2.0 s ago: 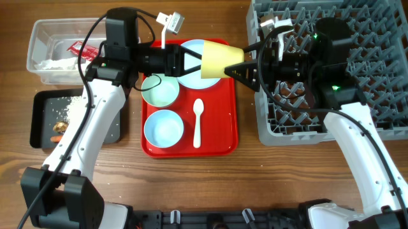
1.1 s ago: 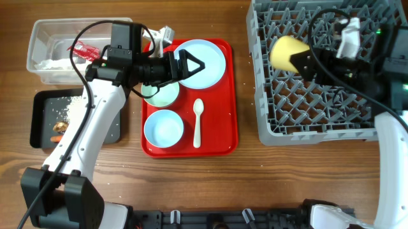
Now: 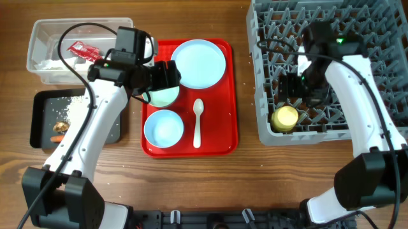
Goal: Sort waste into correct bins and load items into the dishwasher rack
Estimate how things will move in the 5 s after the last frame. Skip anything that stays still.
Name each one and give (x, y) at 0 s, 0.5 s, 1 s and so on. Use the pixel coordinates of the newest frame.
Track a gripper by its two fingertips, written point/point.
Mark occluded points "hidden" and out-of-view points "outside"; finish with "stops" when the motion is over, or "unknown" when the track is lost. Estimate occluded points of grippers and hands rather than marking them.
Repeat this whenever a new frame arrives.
pale green bowl: (160, 90) (160, 90) (160, 90) (160, 90) (160, 90) (158, 94) (213, 47) (281, 16) (299, 19) (288, 27) (274, 45)
robot's left gripper: (153, 82)/(180, 77) (157, 83)/(187, 81) (140, 87)/(171, 82) (138, 86)/(169, 81) (100, 93)/(127, 77) (88, 98)/(114, 78) stops
robot's right gripper: (280, 99)/(309, 101) (237, 64)/(262, 63) (211, 67)/(229, 68) (213, 71)/(228, 71) (174, 83)/(187, 82) (174, 95)/(178, 95) (200, 60)/(200, 60) outside (304, 9)/(304, 9) (294, 14)/(294, 14) (256, 38)/(270, 12)

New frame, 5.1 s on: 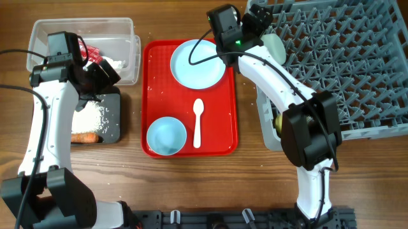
light blue bowl: (166, 135) (166, 135) (161, 133) (252, 92) (319, 62) (295, 76) (279, 85) stops
light blue plate: (198, 64) (198, 64) (198, 64) (198, 64) (198, 64) (198, 64) (198, 64) (198, 64) (196, 64) (193, 66) (208, 64)
robot's right gripper: (254, 36)/(269, 11) (180, 97)/(201, 87) (181, 130)/(181, 130) (261, 64)/(261, 64) (327, 64)/(327, 64) (307, 70)/(308, 70) (251, 101)/(276, 81) (194, 59)/(221, 51) (203, 75)/(218, 80) (216, 77)/(217, 77) (221, 71)/(221, 71)

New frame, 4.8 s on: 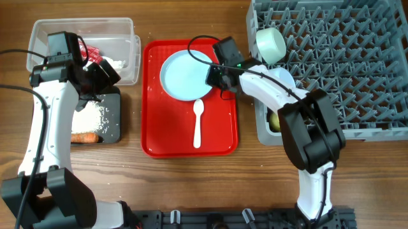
light blue plate: (187, 75) (238, 47) (289, 18) (312, 11) (328, 10) (315, 39) (312, 45) stops
white spoon: (198, 123) (198, 123) (198, 123) (198, 123) (198, 123) (198, 123) (198, 123) (201, 124) (205, 125) (205, 123) (204, 114)
robot's right gripper: (214, 79)/(214, 79) (267, 24)/(267, 24) (316, 11)/(316, 11) (344, 24)/(345, 24) (349, 18)/(349, 18) (320, 30)/(353, 21) (199, 70)/(230, 62) (166, 121)/(192, 116) (184, 118)/(206, 115) (204, 121)/(215, 121) (196, 111)/(199, 111)

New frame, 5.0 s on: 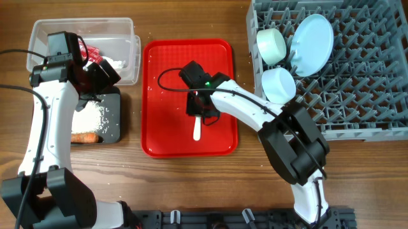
white spoon: (198, 116) (279, 90) (301, 102) (302, 109) stops
robot's left gripper: (88, 98)/(114, 78) (88, 98)/(114, 78) (88, 98)/(114, 78) (88, 98)/(114, 78) (88, 98)/(115, 78) (88, 98)/(115, 78) (88, 98)/(115, 78) (48, 93)/(84, 74) (85, 119)/(117, 112) (90, 121)/(121, 114) (95, 126)/(124, 118)
robot's right gripper: (198, 112)/(200, 112) (245, 65)/(248, 64) (317, 85)/(339, 86) (310, 72)/(353, 72) (315, 76)/(361, 74) (292, 116)/(325, 116) stops

